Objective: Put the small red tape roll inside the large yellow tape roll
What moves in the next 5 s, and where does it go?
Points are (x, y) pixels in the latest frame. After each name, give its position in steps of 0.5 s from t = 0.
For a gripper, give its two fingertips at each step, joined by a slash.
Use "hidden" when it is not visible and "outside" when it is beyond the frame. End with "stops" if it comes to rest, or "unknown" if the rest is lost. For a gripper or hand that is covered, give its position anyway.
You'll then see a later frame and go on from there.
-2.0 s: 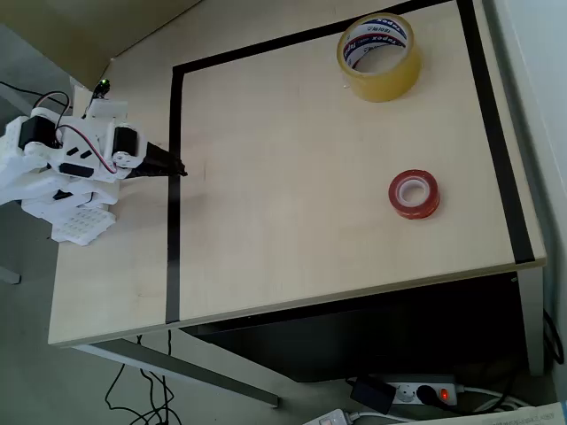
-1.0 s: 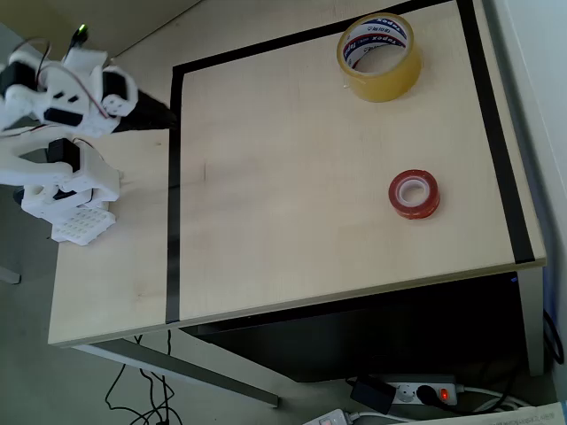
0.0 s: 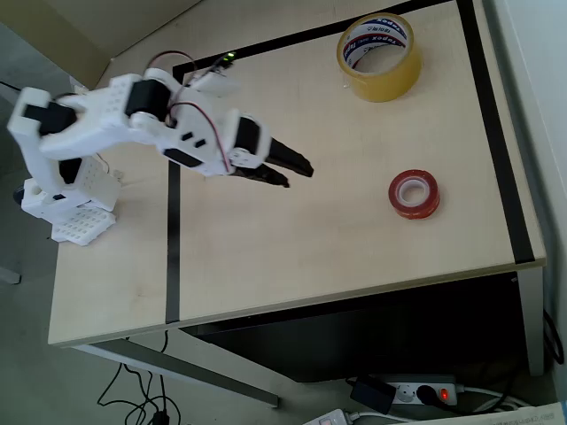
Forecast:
small red tape roll: (414, 194) (414, 194) (414, 194) (414, 194) (397, 192) (370, 189) (342, 187) (322, 191) stops
gripper: (291, 184)/(311, 177) (342, 185)/(342, 185) (380, 152)/(380, 152) (397, 178)/(397, 178) (404, 194)/(404, 194) (392, 198)/(392, 198) (336, 186)/(336, 186) (312, 181)/(312, 181) (286, 159)/(286, 159) (263, 171)/(266, 170) (264, 180)/(300, 177)

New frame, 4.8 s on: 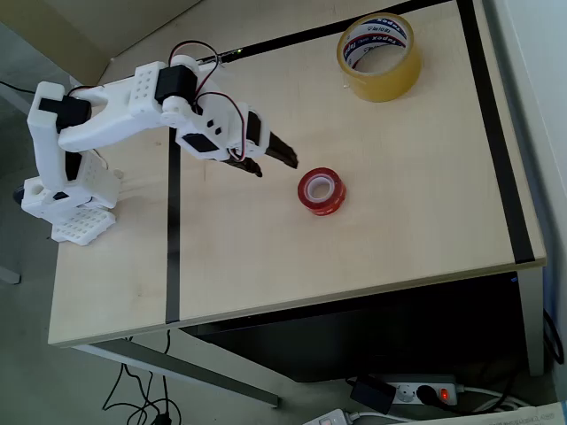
small red tape roll: (322, 191) (322, 191) (322, 191) (322, 176) (322, 160) (343, 47) (352, 9) (364, 29) (364, 58) (369, 59) (369, 60)
gripper: (263, 174)/(294, 170) (264, 188)/(300, 186) (276, 193)/(311, 190) (279, 197)/(286, 197) (307, 166)/(314, 164) (342, 60)/(346, 53) (351, 16)/(353, 9) (359, 44)/(363, 36) (356, 58)/(362, 47) (333, 69)/(333, 69) (271, 123)/(271, 123)

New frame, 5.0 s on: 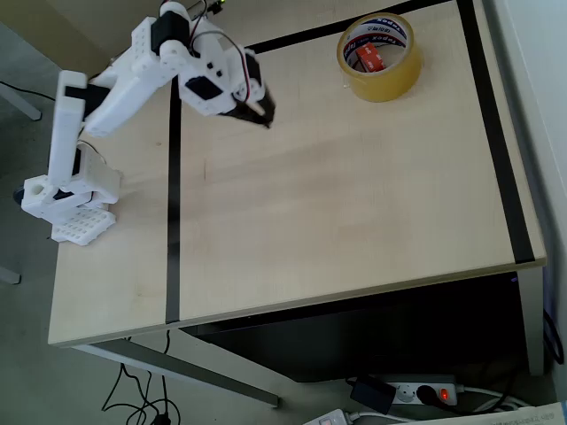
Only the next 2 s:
gripper: (271, 123)/(271, 123) (233, 115)/(233, 115) (212, 127)/(212, 127) (200, 151)/(200, 151) (193, 166)/(193, 166)

